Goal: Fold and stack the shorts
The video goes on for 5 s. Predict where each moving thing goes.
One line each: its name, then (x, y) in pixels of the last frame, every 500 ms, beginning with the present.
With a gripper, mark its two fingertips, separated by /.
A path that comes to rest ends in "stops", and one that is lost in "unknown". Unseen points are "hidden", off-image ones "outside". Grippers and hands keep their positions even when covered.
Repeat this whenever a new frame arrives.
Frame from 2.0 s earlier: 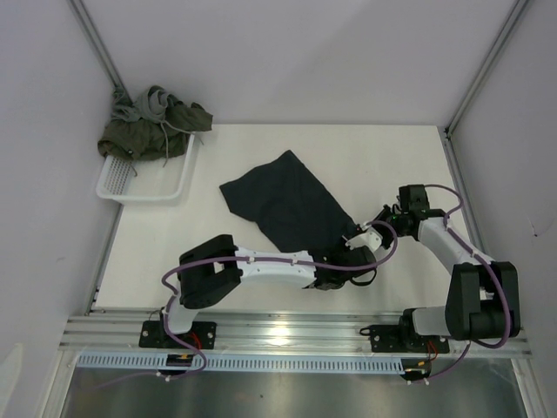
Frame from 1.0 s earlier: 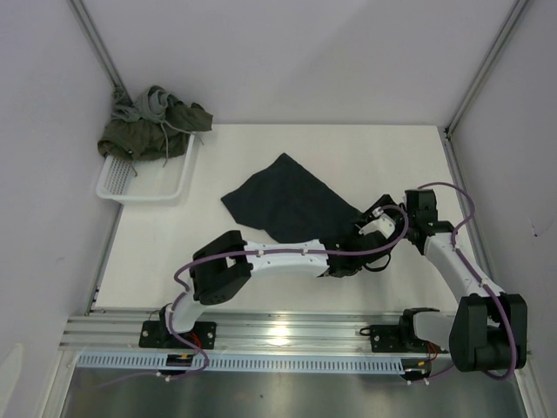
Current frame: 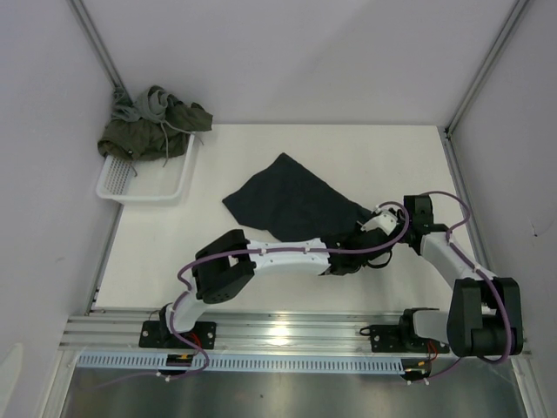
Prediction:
dark navy shorts: (305, 214) (307, 215) (316, 220) (326, 221) (335, 215) (349, 212) (359, 210) (359, 210) (355, 210) stops
robot's left gripper: (360, 244)/(360, 244) (352, 228)/(376, 246) (291, 208)/(315, 216) (269, 211)/(294, 215) (260, 217)/(283, 219) (268, 219)/(291, 221) (288, 221)/(310, 224) (295, 205)/(316, 206) (304, 199)/(323, 200) (305, 203)/(323, 204) (306, 204)/(322, 205)
robot's right gripper: (357, 236)/(359, 239) (361, 241)/(363, 244) (371, 244)/(374, 246) (386, 224)/(390, 225) (385, 208)/(389, 209) (405, 199)/(409, 200) (402, 199)/(406, 199) (383, 197)/(386, 199) (379, 194)/(382, 195) (379, 192)/(383, 194) (391, 191)/(394, 193)

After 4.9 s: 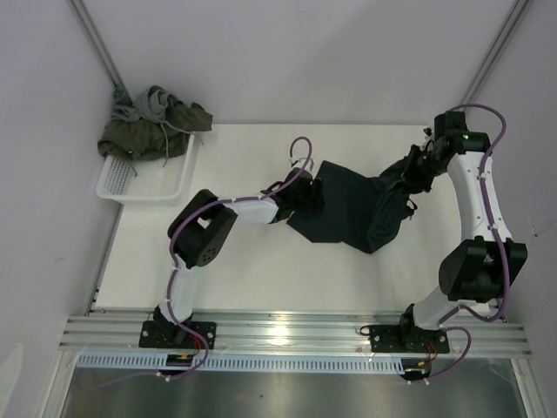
dark navy shorts: (354, 206) (351, 214) (347, 224) (342, 231) (337, 230) (334, 233) (331, 234) (328, 235) (328, 235) (322, 242) (319, 248)
robot's left gripper: (305, 203)/(323, 204) (308, 206)/(314, 206) (303, 219)/(307, 220) (294, 237)/(307, 238) (295, 237)/(308, 239) (296, 237)/(309, 239) (296, 238)/(308, 239) (268, 251)/(289, 252) (255, 233)/(281, 233) (277, 219)/(299, 218) (292, 219)/(294, 219)
robot's right gripper: (391, 190)/(394, 192) (389, 209)/(392, 211) (384, 217)/(387, 219) (380, 215)/(384, 217) (363, 204)/(366, 206) (335, 213)/(339, 214) (303, 211)/(324, 216) (308, 195)/(330, 201) (318, 232)/(318, 232) (293, 254)/(293, 254) (286, 260)/(286, 260)

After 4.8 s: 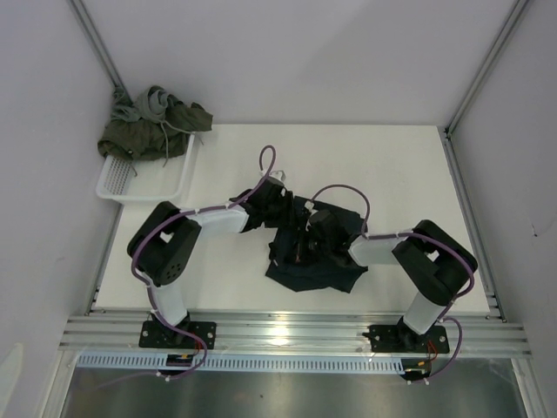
dark navy shorts: (319, 247) (320, 248) (321, 246) (322, 246) (325, 245) (329, 243) (331, 241) (331, 241) (331, 240) (329, 226) (326, 222)
robot's left gripper: (284, 223)/(298, 221) (291, 211)/(298, 210) (280, 199)/(301, 198) (289, 236)/(305, 238) (304, 238)/(321, 243) (299, 250)/(318, 254) (294, 283)/(322, 282) (299, 289)/(323, 277) (310, 278)/(329, 261) (306, 243)/(306, 243) (294, 233)/(294, 233)
robot's right gripper: (285, 260)/(285, 260) (292, 252)/(294, 252) (327, 219)/(332, 222) (319, 225)/(319, 226) (335, 211)/(335, 212) (346, 177)/(358, 183) (342, 202)/(360, 208) (343, 202)/(360, 208) (349, 198)/(366, 204) (349, 198)/(366, 204) (344, 205)/(362, 211)

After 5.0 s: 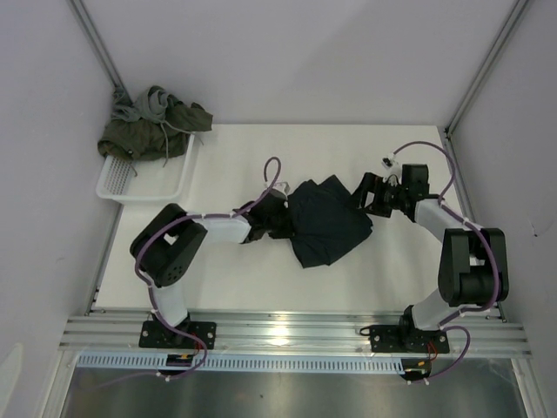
dark navy shorts: (326, 222) (313, 228) stops
robot's left gripper: (295, 233)/(295, 233) (281, 231)/(284, 231) (277, 226)/(290, 228) (277, 223)/(291, 225) (268, 220)/(280, 221) (267, 235)/(276, 236) (274, 242)/(279, 243) (273, 245)/(273, 245) (261, 244)/(271, 245) (266, 210)/(279, 210) (280, 206)/(282, 206)
robot's right gripper: (345, 204)/(363, 210) (341, 203)/(360, 211) (324, 208)/(340, 212) (331, 219)/(331, 219) (337, 218)/(337, 218) stops

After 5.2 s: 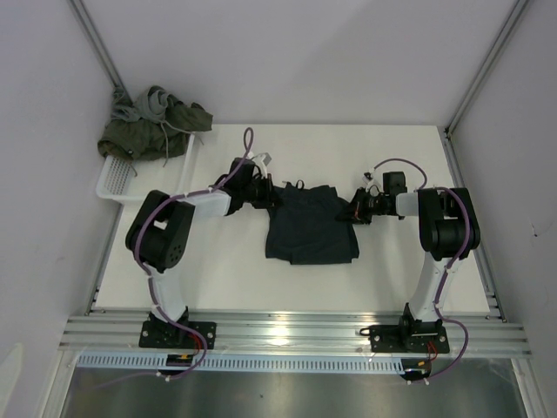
robot's left gripper: (283, 204)/(283, 204) (276, 195)/(279, 195) (256, 201)/(270, 200) (253, 248)/(267, 249) (256, 247)/(270, 248) (263, 246)/(273, 247) (272, 251)/(272, 251) (268, 248)/(268, 248) (264, 249)/(264, 249) (264, 249)/(264, 249) (261, 252)/(269, 253)
robot's right gripper: (336, 220)/(336, 220) (336, 220)/(336, 220) (332, 209)/(346, 218) (347, 232)/(364, 238) (342, 252)/(352, 255) (345, 255)/(345, 255) (346, 255)/(346, 255) (353, 254)/(353, 254) (357, 249)/(357, 249) (360, 249)/(360, 249) (351, 243)/(371, 249)

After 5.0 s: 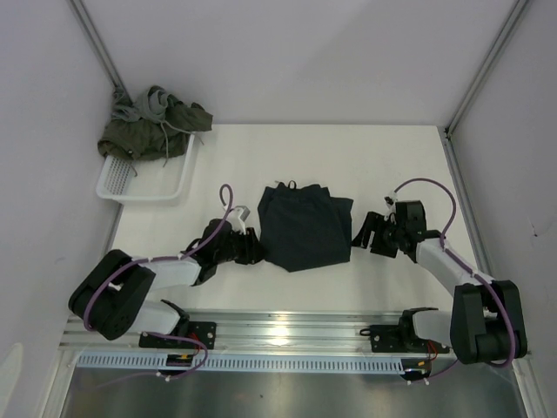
dark navy shorts: (305, 226) (305, 226) (305, 226) (325, 207) (359, 182) (365, 178) (380, 184) (401, 193) (408, 173) (409, 146) (410, 146)
robot's left gripper: (261, 251)/(269, 252) (252, 248)/(268, 249) (240, 244)/(259, 245) (238, 246)/(257, 248) (240, 249)/(259, 251) (241, 248)/(259, 250) (241, 248)/(259, 250) (241, 247)/(259, 250) (242, 251)/(259, 253) (245, 245)/(263, 247) (244, 240)/(261, 244)
robot's right gripper: (353, 243)/(370, 249) (336, 226)/(353, 236) (329, 220)/(333, 222) (366, 194)/(368, 195) (401, 175)/(418, 191) (389, 173)/(399, 185) (399, 197)/(399, 197) (412, 221)/(412, 221) (433, 185)/(433, 185) (420, 161)/(419, 162) (437, 156)/(425, 176)

